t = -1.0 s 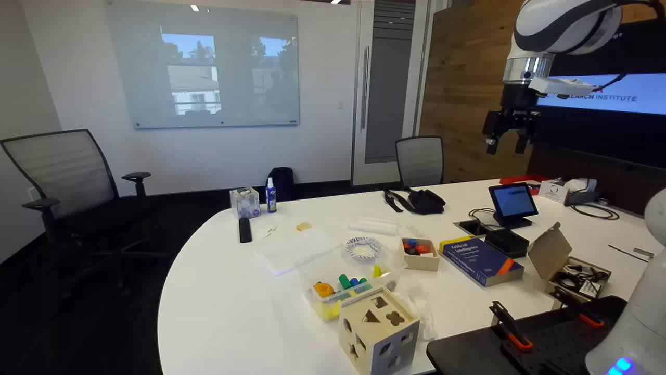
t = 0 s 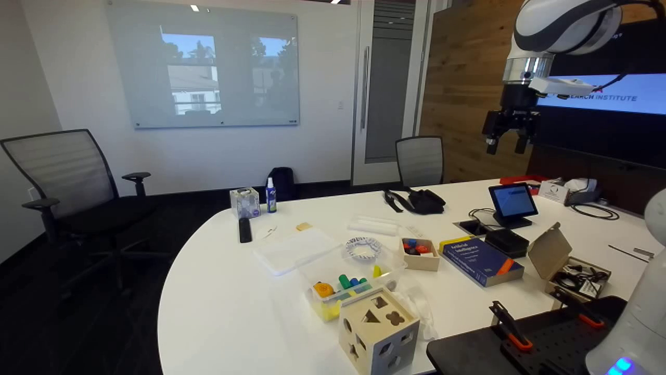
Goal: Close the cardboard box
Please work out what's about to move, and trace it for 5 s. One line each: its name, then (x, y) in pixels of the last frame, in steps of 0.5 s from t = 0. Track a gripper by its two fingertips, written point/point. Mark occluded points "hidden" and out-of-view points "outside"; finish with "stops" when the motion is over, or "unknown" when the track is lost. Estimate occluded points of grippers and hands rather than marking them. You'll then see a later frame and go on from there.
gripper: (516, 153)/(490, 154) (516, 153)/(490, 154) (516, 153)/(490, 154) (516, 153)/(490, 154) (528, 152)/(501, 152) (565, 163)/(535, 159) (555, 194)/(525, 191) (550, 218)/(520, 216) (545, 234)/(516, 233) (551, 243)/(522, 244) (578, 244)/(547, 249)

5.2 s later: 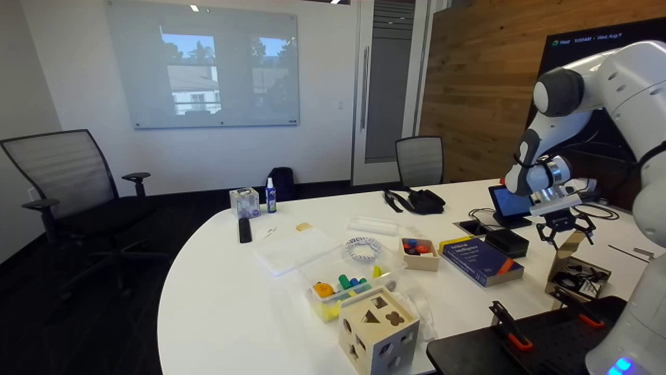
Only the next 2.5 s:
brown cardboard box: (576, 273) (579, 276) (580, 280) (578, 285) stops
gripper: (590, 244)/(559, 250) (611, 259)/(578, 265) (626, 277)/(590, 279) (620, 290)/(584, 286) (612, 298)/(577, 293) (605, 290)/(572, 284)

